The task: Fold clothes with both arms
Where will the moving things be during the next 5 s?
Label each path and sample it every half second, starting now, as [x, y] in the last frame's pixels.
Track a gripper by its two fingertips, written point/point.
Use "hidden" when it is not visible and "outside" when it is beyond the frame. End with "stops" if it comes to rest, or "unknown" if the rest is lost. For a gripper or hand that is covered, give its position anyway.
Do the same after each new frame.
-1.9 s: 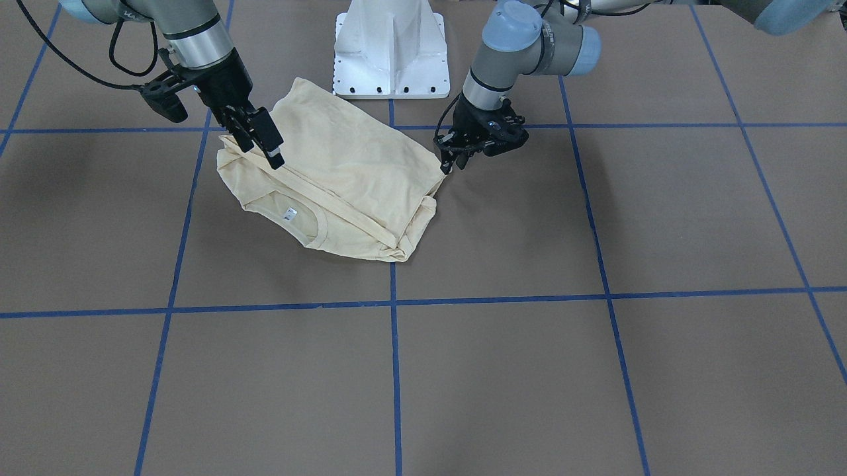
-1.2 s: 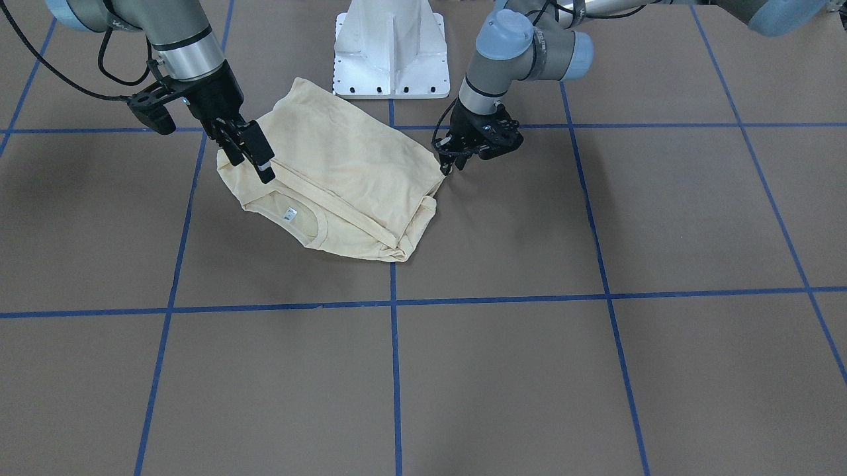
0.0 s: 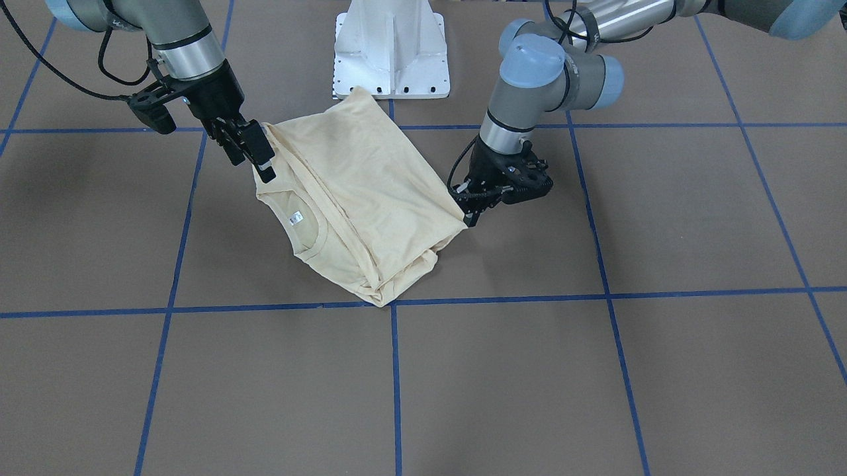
cream T-shirt: [357, 196] [380, 221] [401, 243] stops
robot's left gripper: [467, 222]/[466, 222] [487, 338]/[485, 339] [507, 315]/[486, 319] [532, 270]/[512, 273] [534, 268]/[514, 271] [535, 268]/[515, 272] [535, 264]/[515, 268] [501, 204]/[484, 208] [470, 149]/[456, 155] [470, 139]/[456, 146] [469, 139]/[456, 145]
robot's right gripper: [270, 181]/[242, 165] [287, 187]/[258, 171] [340, 169]/[307, 157] [358, 155]/[325, 145] [367, 155]/[338, 142] [366, 155]/[349, 147] [358, 150]/[357, 149] stops

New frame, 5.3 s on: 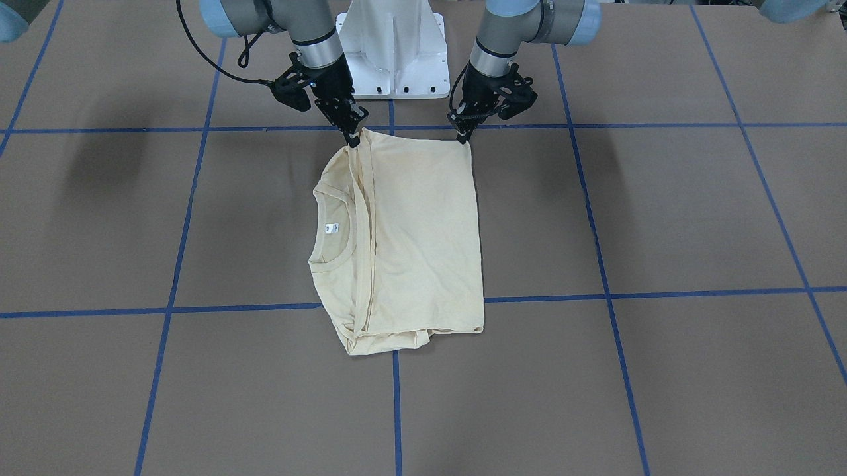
cream T-shirt: [401, 242] [400, 238] [400, 234] [398, 229] [397, 257] [397, 273] [396, 282] stops
robot's left gripper: [463, 142]/[460, 143] [457, 136]/[457, 136] [448, 117]/[448, 117] [449, 131]/[449, 132] [469, 207]/[469, 207] [483, 266]/[482, 266] [494, 314]/[489, 322] [519, 324]/[499, 350] [545, 315]/[515, 335] [675, 265]/[626, 265] outside/[823, 224]
robot's right gripper: [355, 147]/[354, 147] [355, 145]/[354, 144] [351, 129]/[351, 129] [343, 137]/[343, 136] [336, 210]/[336, 210] [345, 274]/[345, 273] [355, 336]/[355, 334] [345, 385]/[331, 350] [264, 410]/[240, 367] [26, 385]/outside outside

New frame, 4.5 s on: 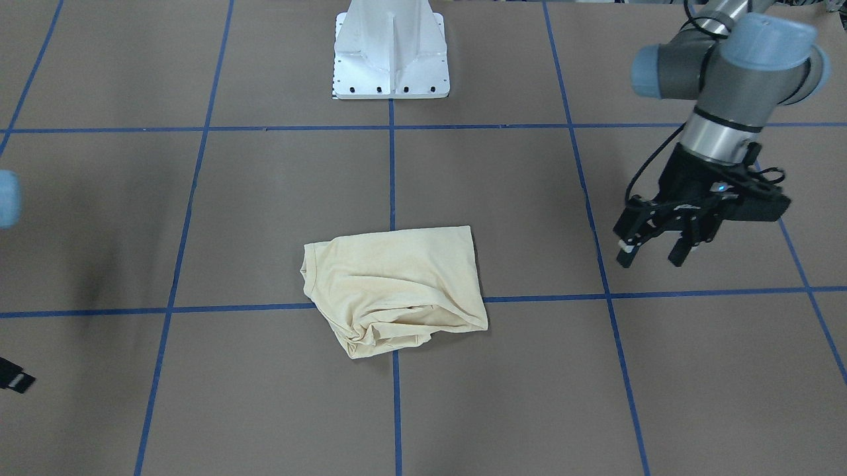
robot's left gripper: [672, 266]/[624, 266] outside/[819, 225] outside outside outside outside outside outside outside outside outside
robot's right gripper: [30, 386]/outside outside outside outside outside outside outside outside outside stops

